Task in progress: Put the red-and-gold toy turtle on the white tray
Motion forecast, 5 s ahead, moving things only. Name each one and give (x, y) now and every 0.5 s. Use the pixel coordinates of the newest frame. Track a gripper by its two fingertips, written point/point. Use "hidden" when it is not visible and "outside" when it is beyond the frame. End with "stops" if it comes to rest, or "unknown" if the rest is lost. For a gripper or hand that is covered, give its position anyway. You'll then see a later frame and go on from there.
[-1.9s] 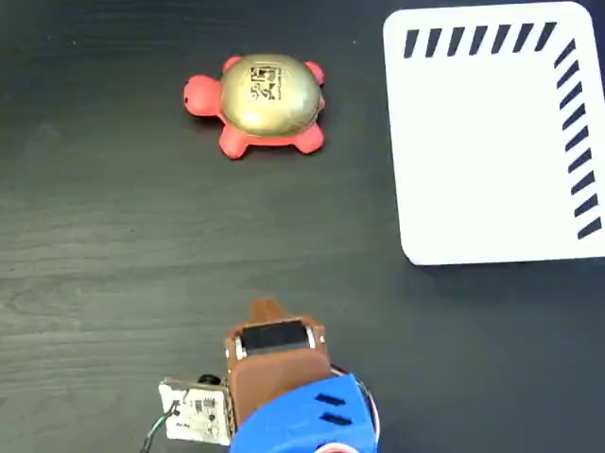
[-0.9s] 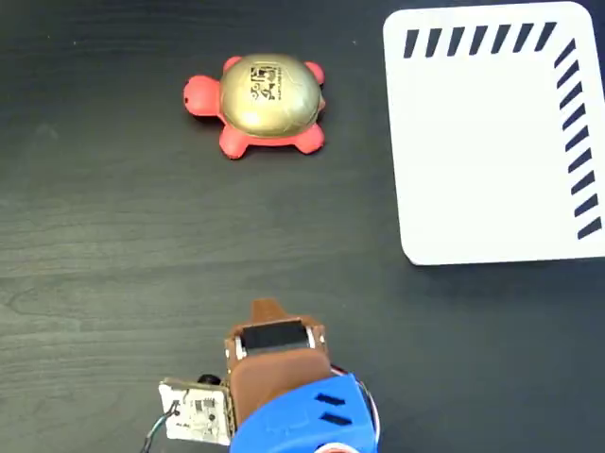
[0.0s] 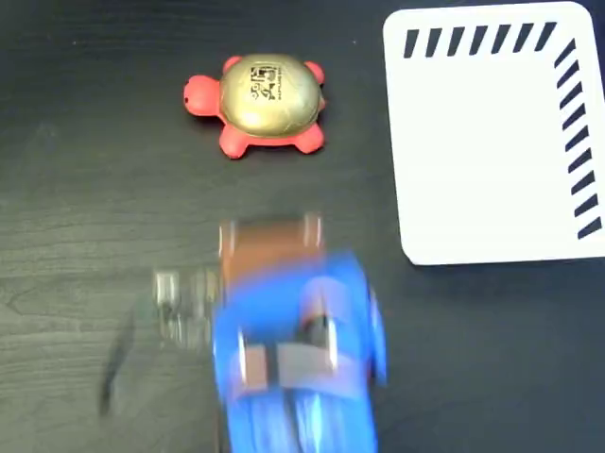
red-and-gold toy turtle: (261, 104) hidden (261, 104) (261, 104) (261, 104) (261, 104) (261, 104) (261, 104) (261, 111) (262, 115) (260, 89)
robot gripper: (270, 242)/(271, 253) (260, 114)/(263, 132) (268, 78)/(272, 126) (277, 67)/(284, 143) (280, 55)/(286, 144) (272, 47)/(280, 140) (269, 51)/(277, 146) (272, 53)/(280, 145) (268, 66)/(277, 147) (267, 74)/(276, 148) (268, 46)/(276, 125)

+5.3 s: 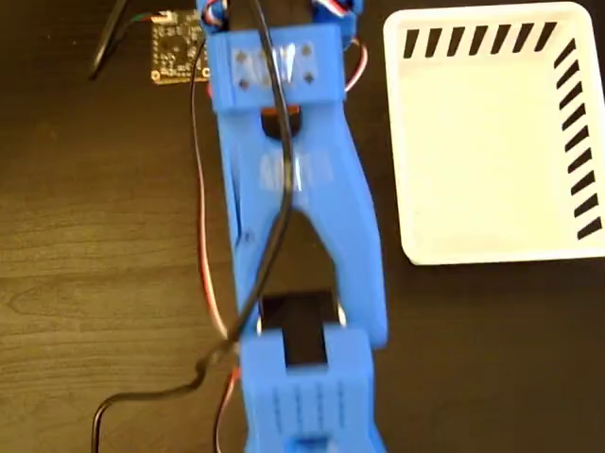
red-and-gold toy turtle: (259, 63) (361, 76) (464, 88) (486, 94) (496, 100) (503, 104) (504, 109) (497, 122) (492, 132) stops
robot gripper: (269, 17)/(277, 102) (380, 32)/(371, 117) (491, 47)/(465, 131) (514, 56)/(486, 137) (523, 64)/(496, 142) (530, 70)/(502, 145) (535, 67)/(505, 147) (540, 53)/(505, 147) (542, 48)/(505, 147) (535, 34)/(499, 132) (441, 6)/(419, 93)

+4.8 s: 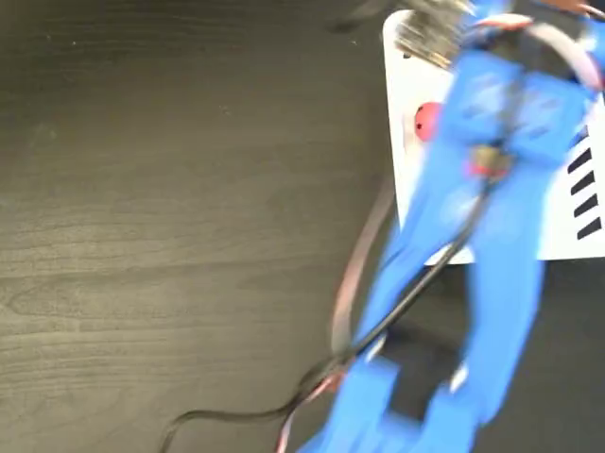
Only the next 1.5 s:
robot gripper: (524, 8)/(488, 106) (316, 5)/(316, 73) (280, 119)/(282, 162) (255, 242)/(259, 260)

